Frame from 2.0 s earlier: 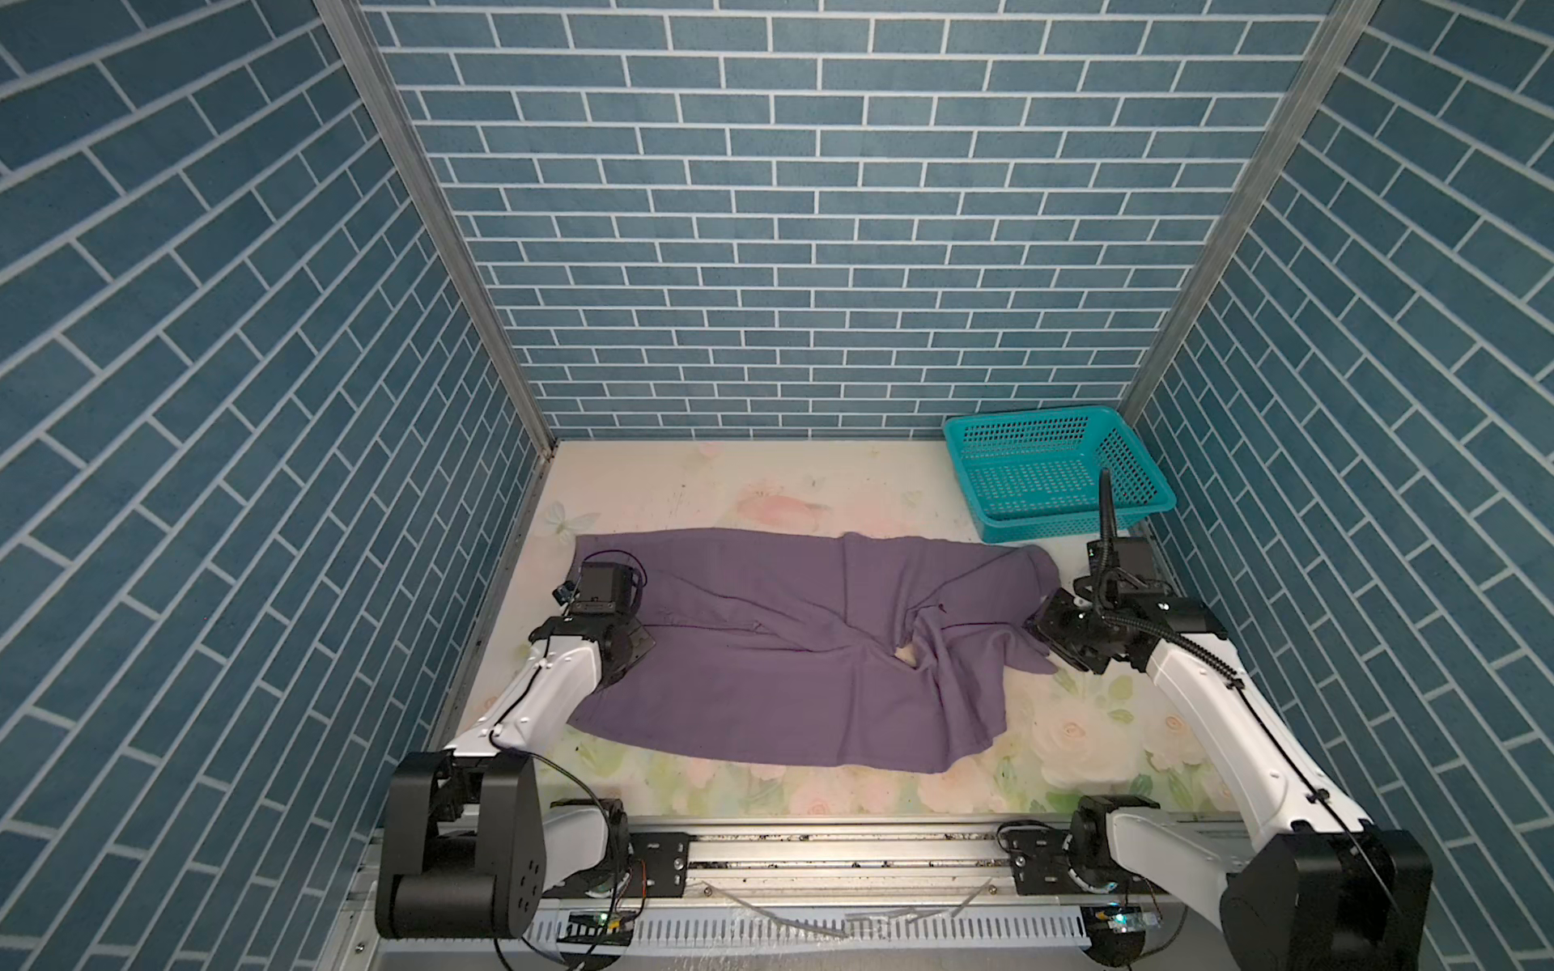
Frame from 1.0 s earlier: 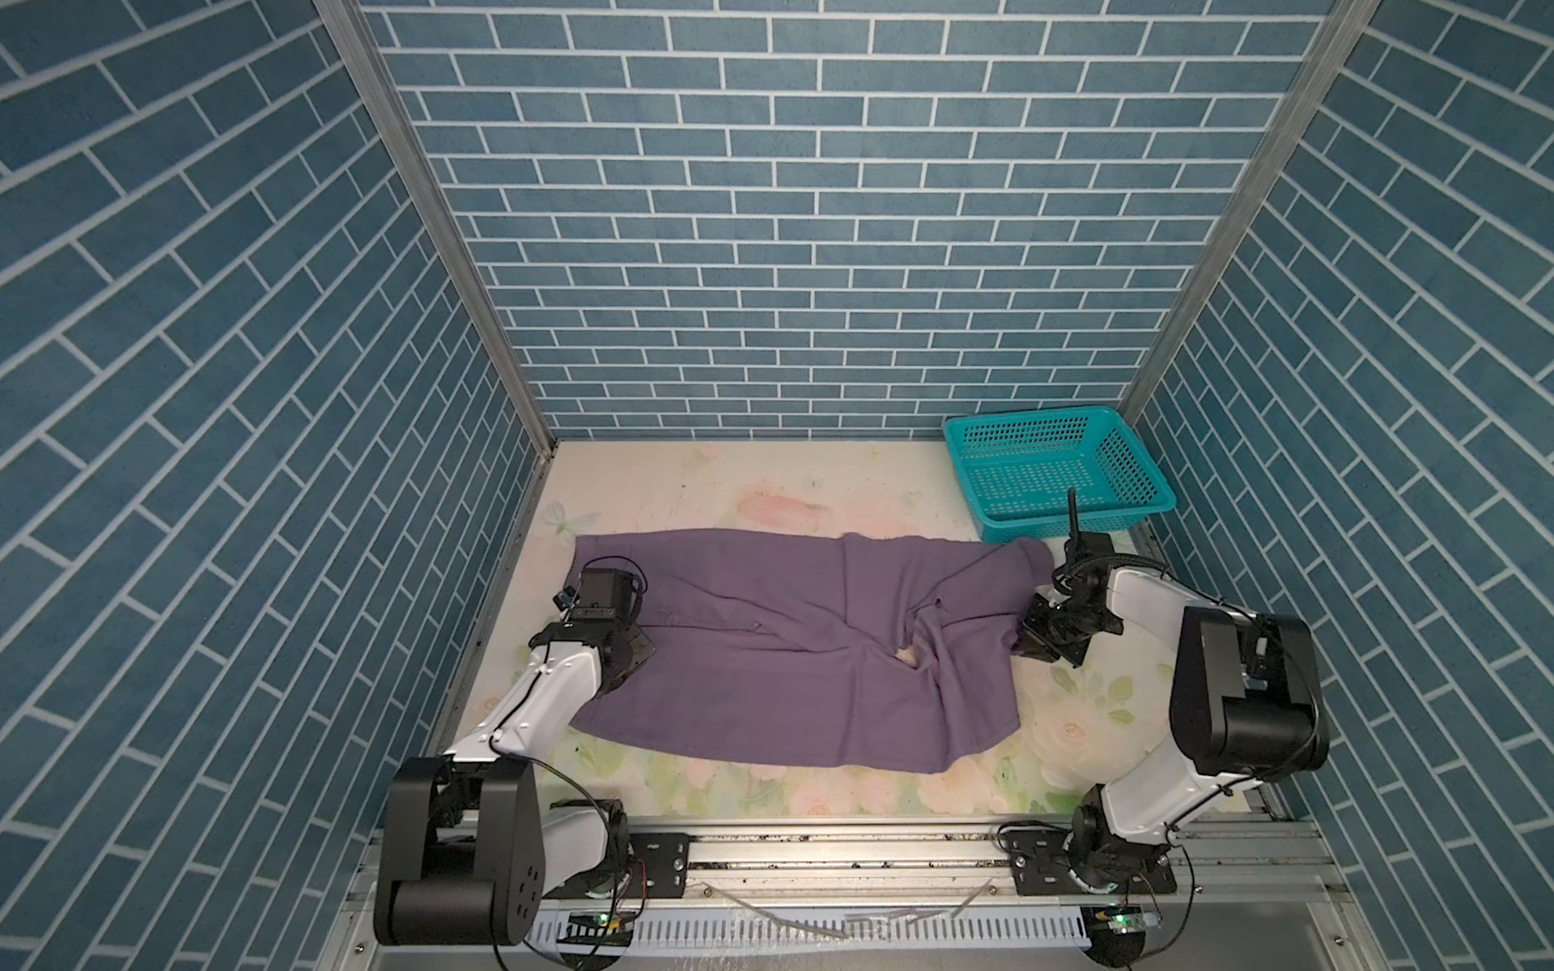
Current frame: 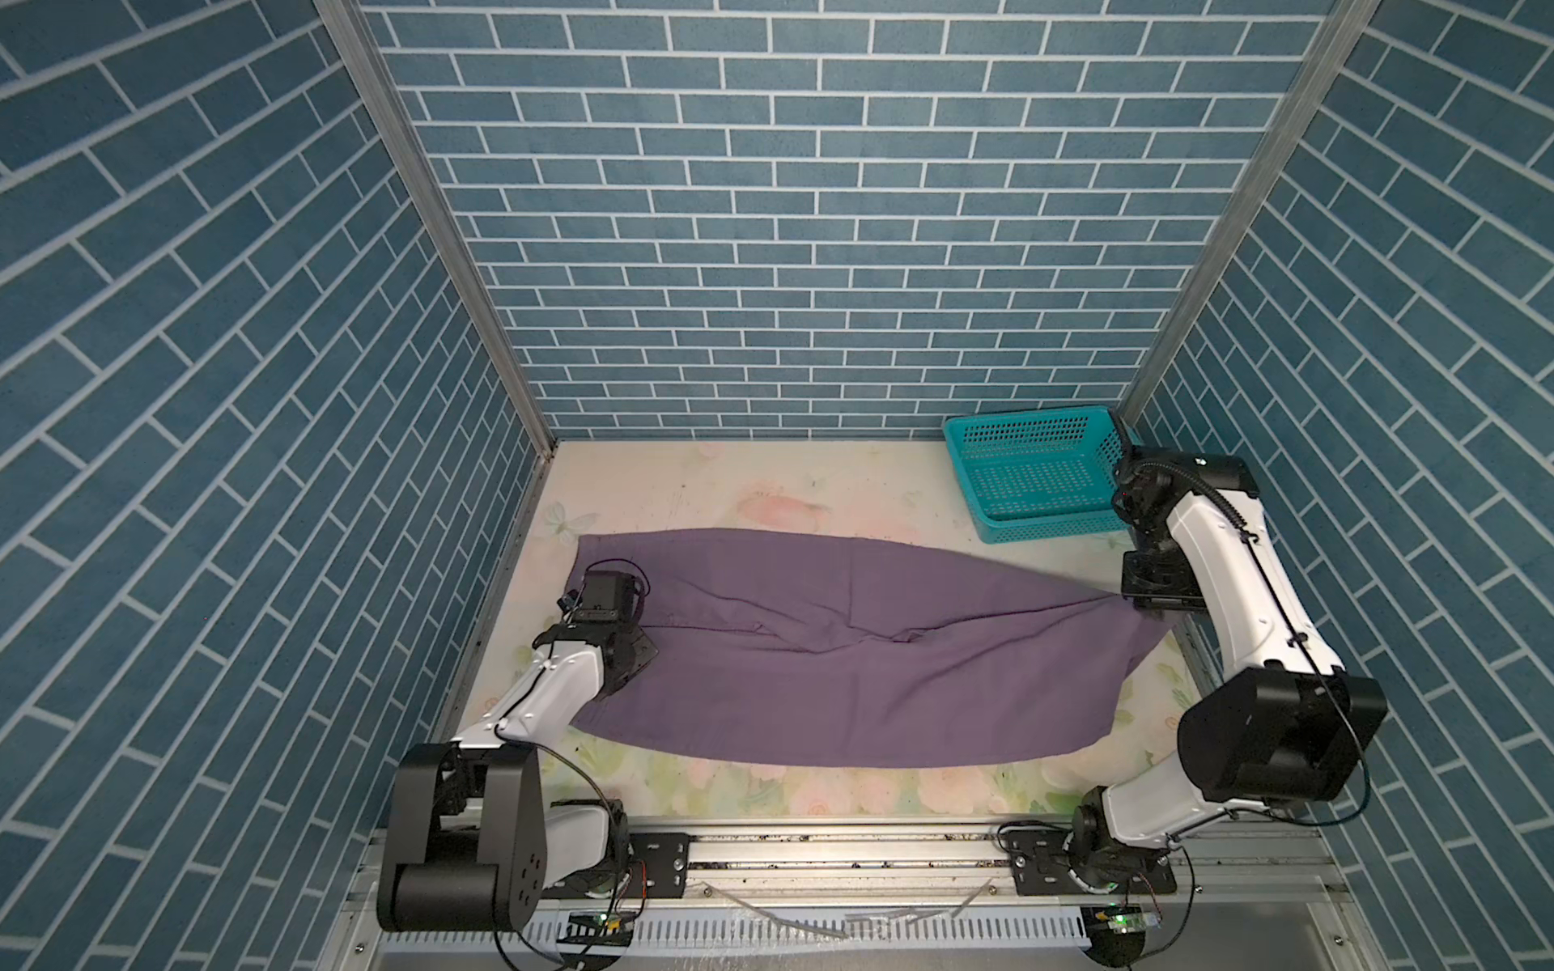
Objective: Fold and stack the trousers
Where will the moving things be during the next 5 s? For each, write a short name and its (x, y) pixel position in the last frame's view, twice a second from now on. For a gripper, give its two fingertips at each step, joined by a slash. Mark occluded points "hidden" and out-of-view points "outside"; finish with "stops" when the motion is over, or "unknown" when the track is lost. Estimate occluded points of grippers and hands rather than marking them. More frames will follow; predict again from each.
left gripper: (648, 646)/(634, 660) (648, 646)/(634, 660) (650, 646)/(636, 660) (635, 645)/(620, 661) (615, 643)/(600, 663) (614, 638)/(598, 659) (626, 614)/(600, 638) (640, 577)/(605, 606) (653, 539)/(609, 573) (646, 544)/(609, 573) (622, 553)/(588, 585)
right gripper: (1134, 597)/(1151, 604) (1066, 651)/(1107, 670) (1038, 687)/(1081, 712) (1017, 671)/(1048, 694) (998, 642)/(1012, 660) (1069, 627)/(1104, 657) (1107, 604)/(1151, 653) (1100, 592)/(1146, 645) (1093, 580)/(1141, 636) (1107, 597)/(1134, 626) (1146, 563)/(1173, 604)

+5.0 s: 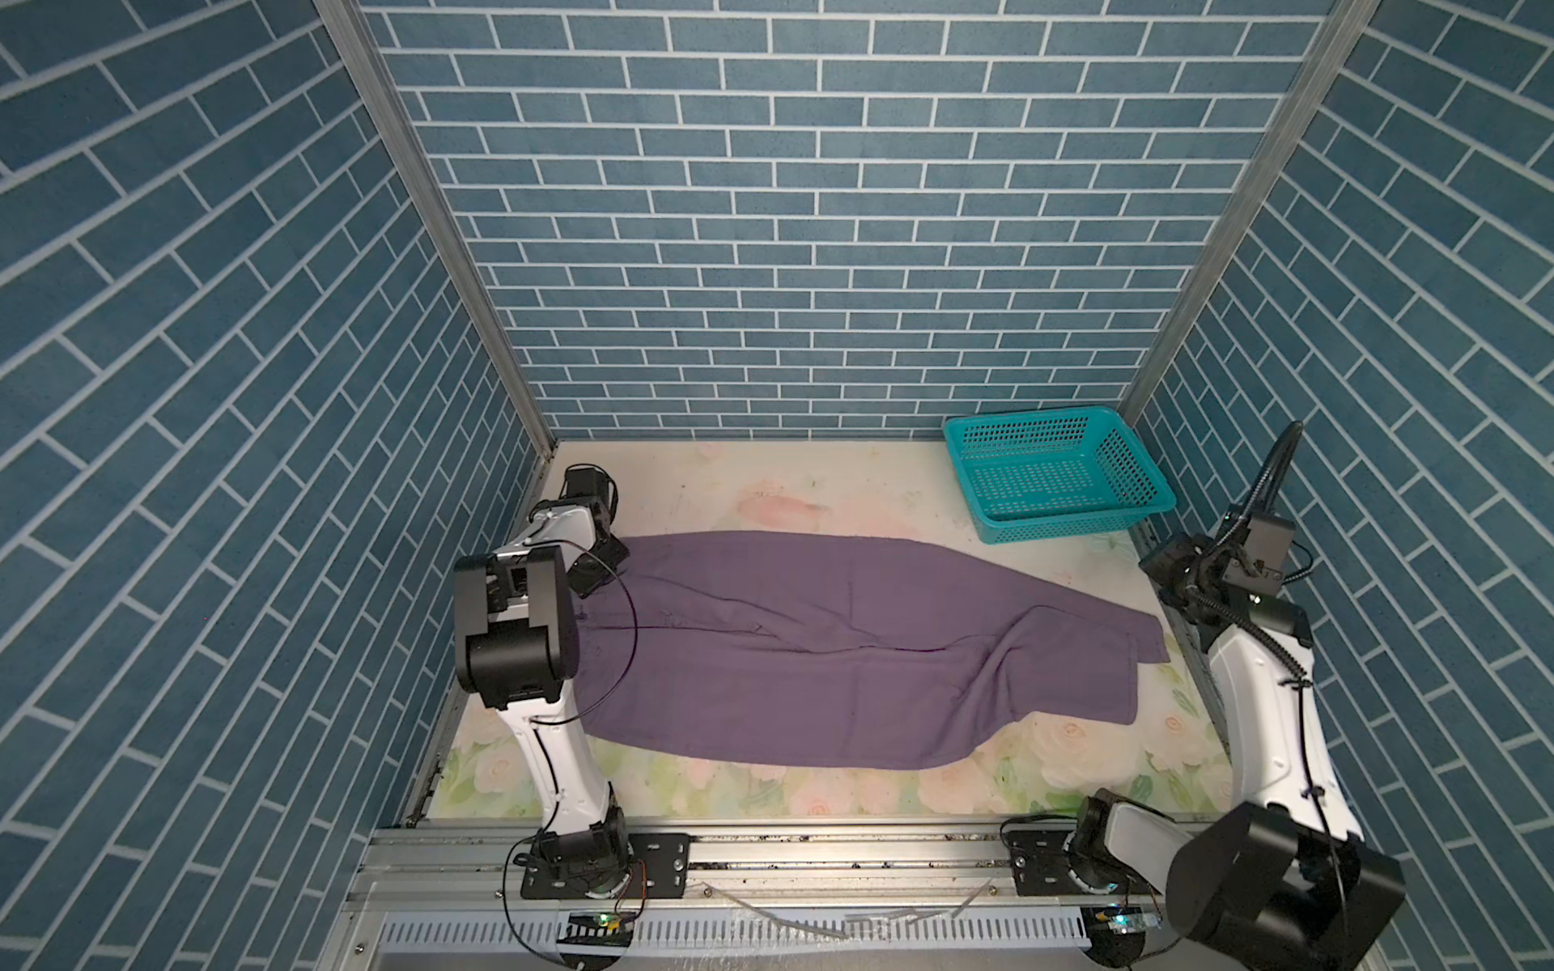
purple trousers: (840, 648) (838, 648) (838, 648) (816, 650) (782, 648) (782, 648) (784, 646) (793, 638) (789, 654) (789, 671) (789, 680)
left gripper: (622, 553)/(588, 585) (573, 546)/(561, 561) (605, 560)/(579, 587) (589, 556)/(566, 578) (586, 535)/(568, 548) (684, 529)/(648, 546) (722, 582)/(669, 599) (725, 598)/(672, 618) (717, 619)/(664, 639) (710, 624)/(657, 645) (717, 575)/(660, 593)
right gripper: (1146, 563)/(1173, 604) (1115, 619)/(1139, 651) (1108, 617)/(1137, 649) (1102, 612)/(1131, 643) (1086, 598)/(1115, 630) (1079, 590)/(1104, 619) (1090, 563)/(1106, 583) (1110, 529)/(1124, 549) (1098, 633)/(1114, 655) (1119, 627)/(1135, 650) (1119, 604)/(1136, 630)

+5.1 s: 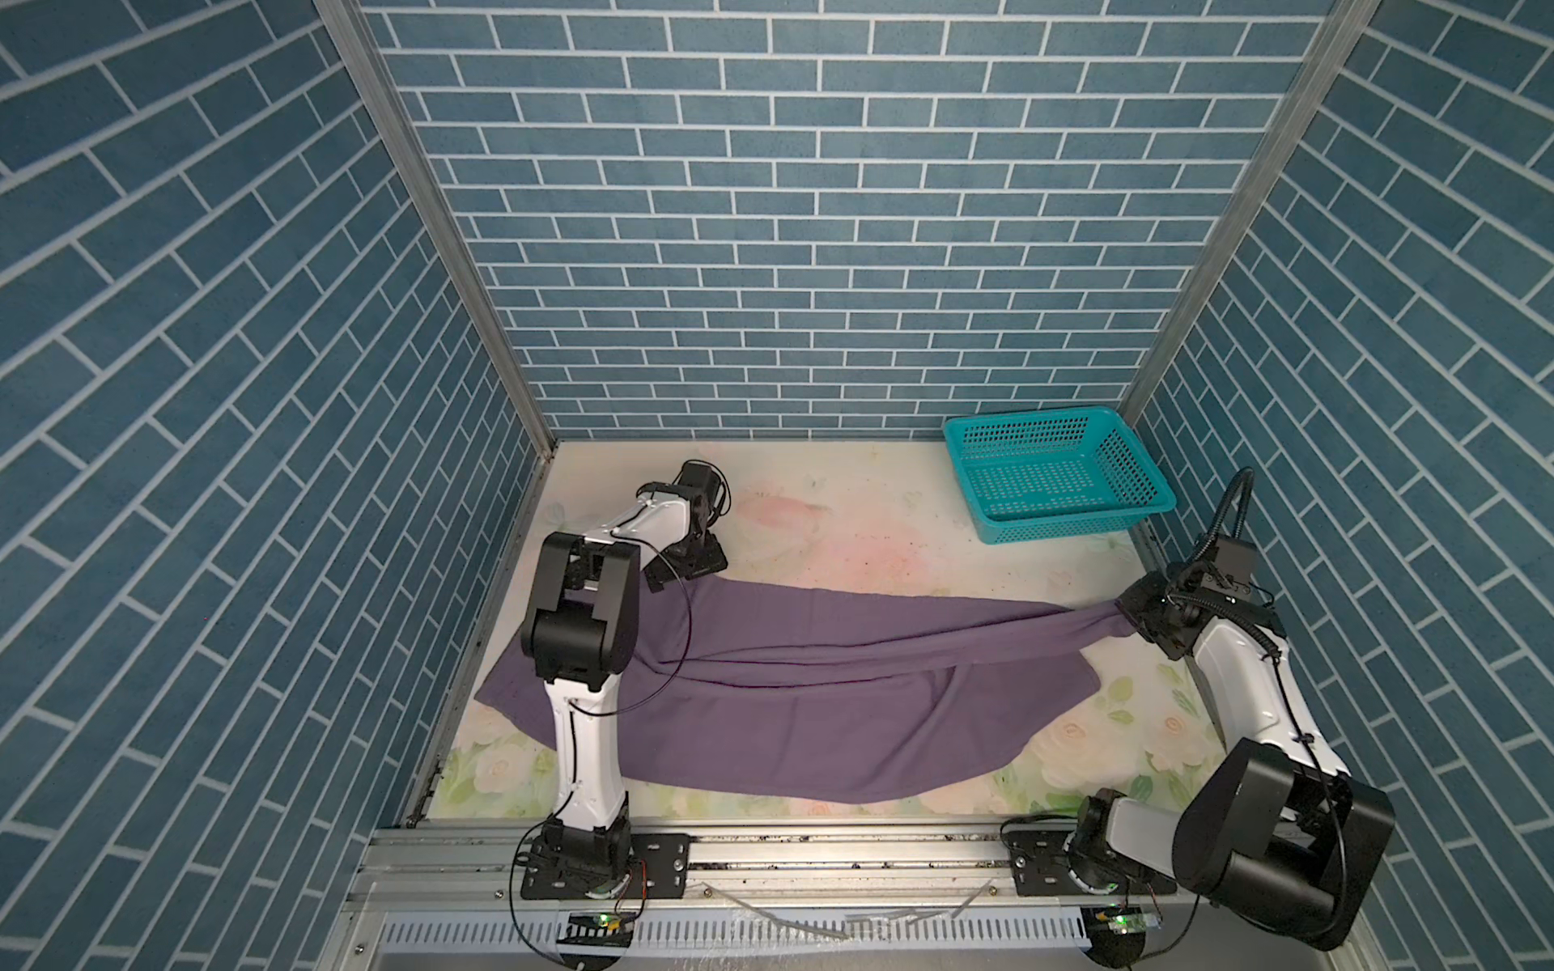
left gripper: (719, 566)/(660, 583) (705, 553)/(662, 570) (663, 517)/(631, 534) (684, 543)/(635, 568) (727, 572)/(667, 591) (784, 612)/(721, 614) (784, 607)/(737, 612) (775, 629)/(727, 634) (765, 651)/(712, 655) (763, 653)/(710, 655) (746, 651)/(693, 656)
right gripper: (1119, 600)/(1136, 626) (1118, 592)/(1137, 617) (1122, 551)/(1139, 573) (1099, 594)/(1119, 620) (1097, 588)/(1118, 614) (1095, 578)/(1115, 602) (1086, 575)/(1108, 600) (1087, 574)/(1109, 598) (1095, 580)/(1113, 602) (1095, 608)/(1114, 634) (1102, 574)/(1134, 613)

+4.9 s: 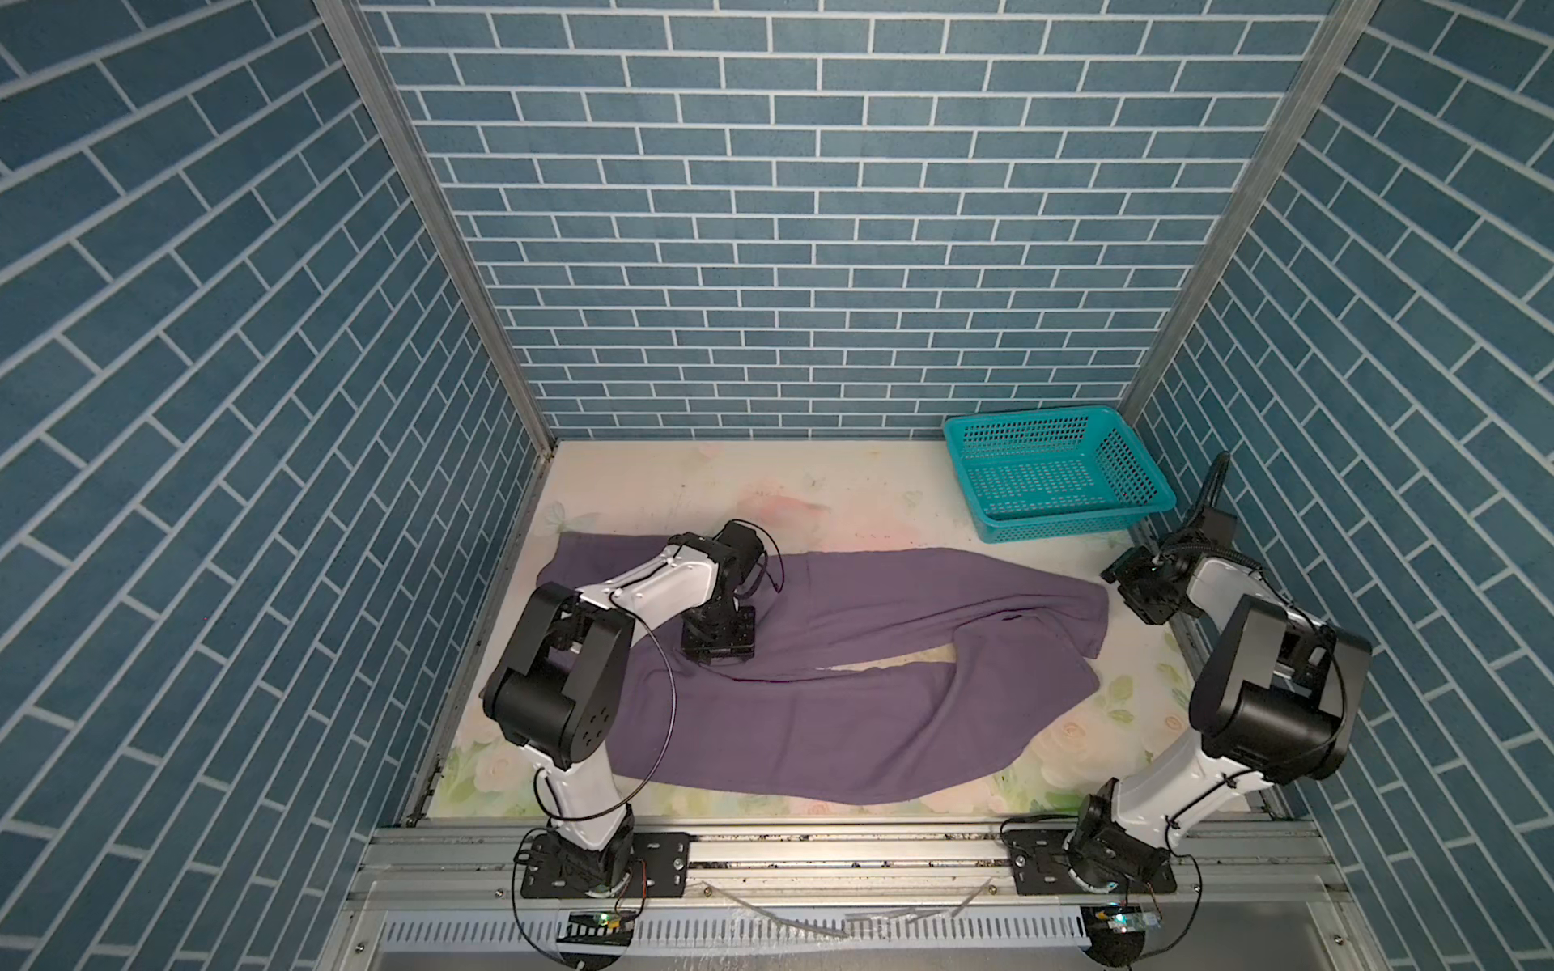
left gripper: (748, 651)/(694, 655) (741, 653)/(690, 658) (741, 653)/(690, 658) (743, 653)/(691, 658) (753, 636)/(694, 642) (811, 582)/(749, 582) (844, 584)/(794, 576) (830, 556)/(792, 553) (815, 532)/(788, 534) (825, 541)/(778, 539) (786, 563)/(733, 569)
right gripper: (1105, 573)/(1139, 614) (1090, 580)/(1115, 607) (1114, 542)/(1131, 562) (1102, 571)/(1118, 592) (1105, 584)/(1132, 619) (1101, 574)/(1135, 624) (1097, 576)/(1132, 628) (1094, 589)/(1128, 638) (1087, 601)/(1121, 648) (1056, 613)/(1092, 653) (1054, 652)/(1086, 685)

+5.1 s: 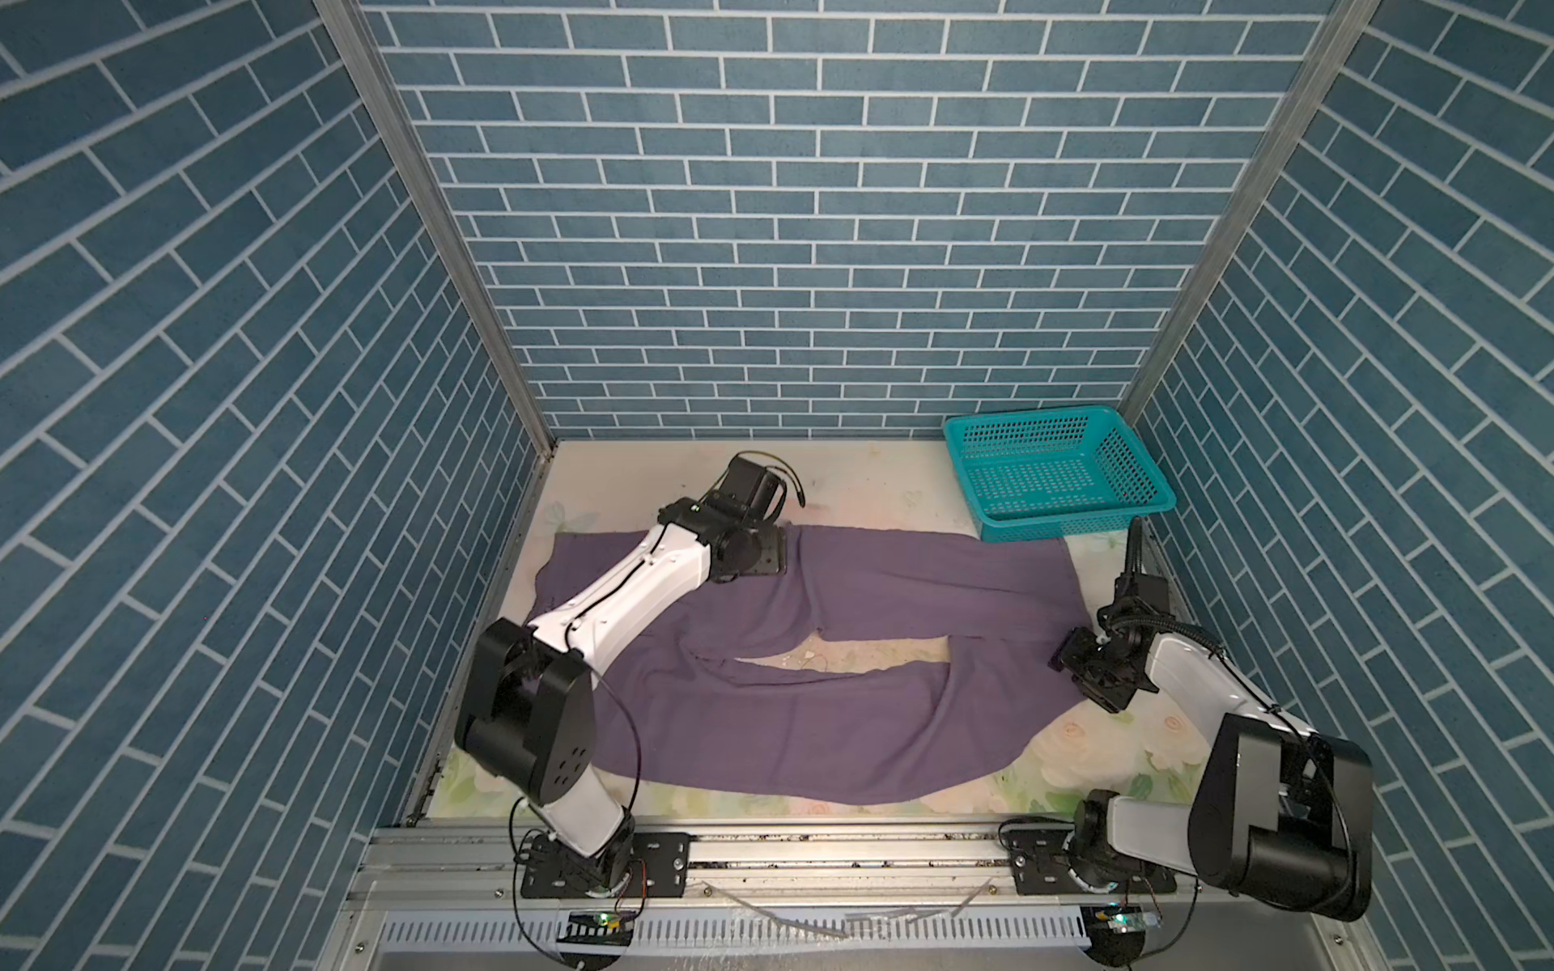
purple trousers: (789, 660) (789, 660) (813, 659) (823, 665) stops
left gripper: (777, 568)/(724, 575) (670, 646)/(626, 670) (683, 641)/(629, 671) (672, 631)/(614, 665) (640, 619)/(590, 654) (626, 614)/(578, 651) (624, 617)/(575, 653) (624, 658)/(579, 698) (628, 679)/(579, 726) (631, 685)/(578, 740) (638, 682)/(578, 747)
right gripper: (1054, 660)/(1085, 692) (1076, 646)/(1095, 672) (1109, 661)/(1138, 698) (1086, 652)/(1121, 694) (1069, 626)/(1095, 657) (1088, 614)/(1102, 636) (1124, 612)/(1146, 646) (1091, 651)/(1136, 707) (1099, 668)/(1135, 719) (1124, 660)/(1141, 697) (1126, 665)/(1160, 720)

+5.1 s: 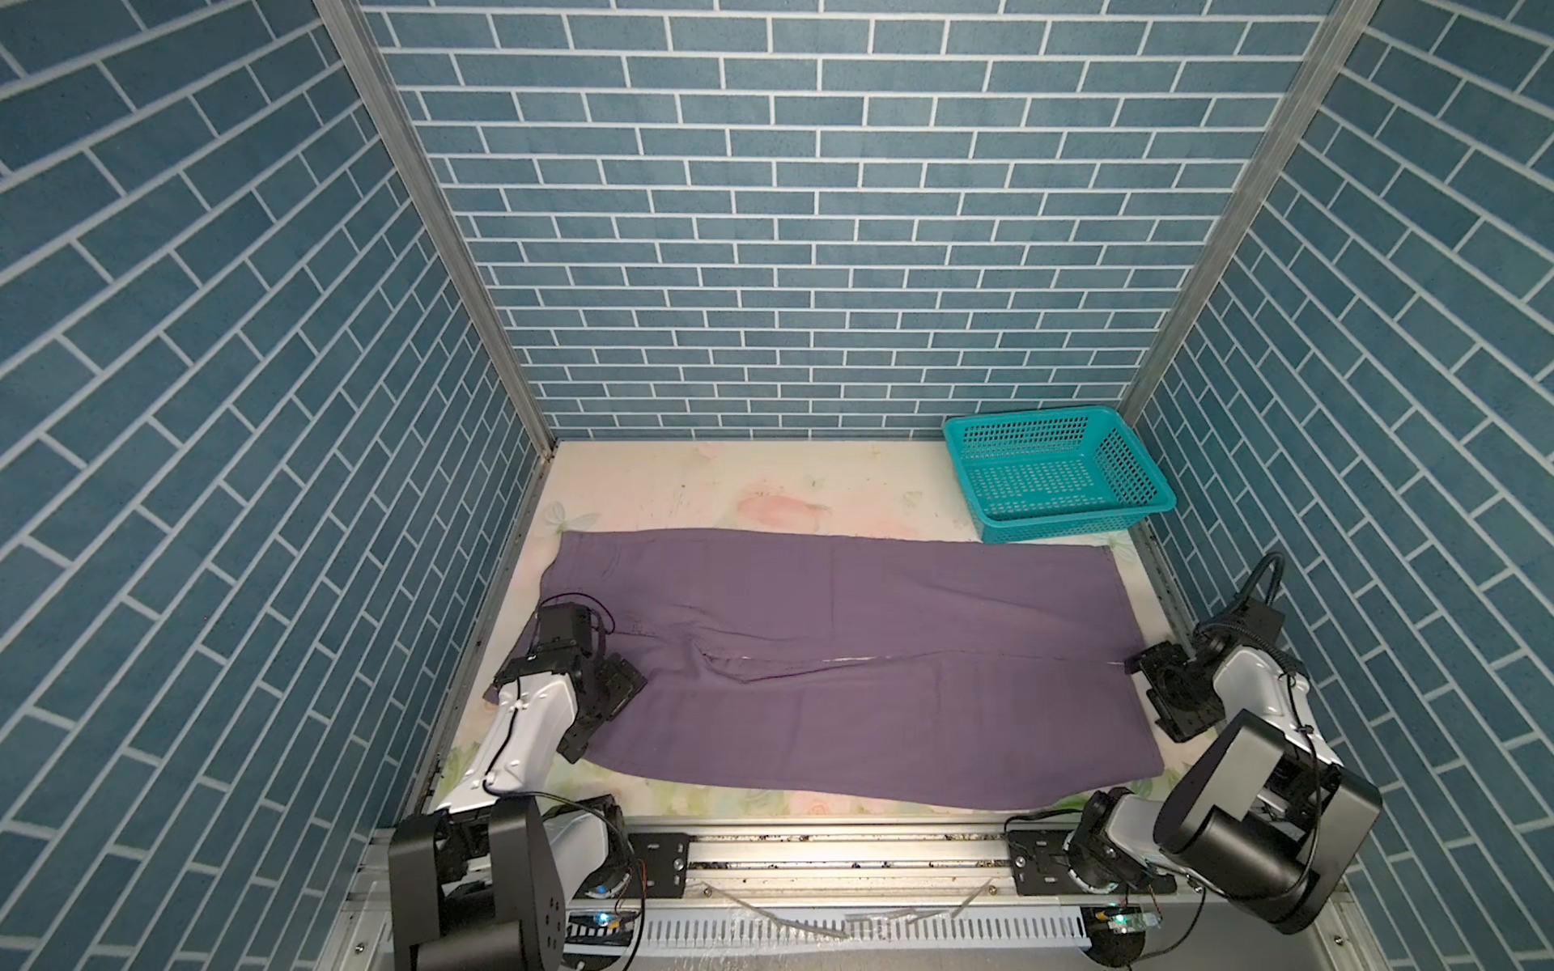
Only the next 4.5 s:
right gripper: (1127, 665)/(1163, 723) (1129, 691)/(1162, 745) (1156, 685)/(1186, 741) (1131, 700)/(1153, 745) (1145, 686)/(1162, 720) (1156, 680)/(1175, 720) (1143, 697)/(1164, 744) (1119, 708)/(1141, 754) (1132, 684)/(1158, 730) (1145, 660)/(1175, 706)

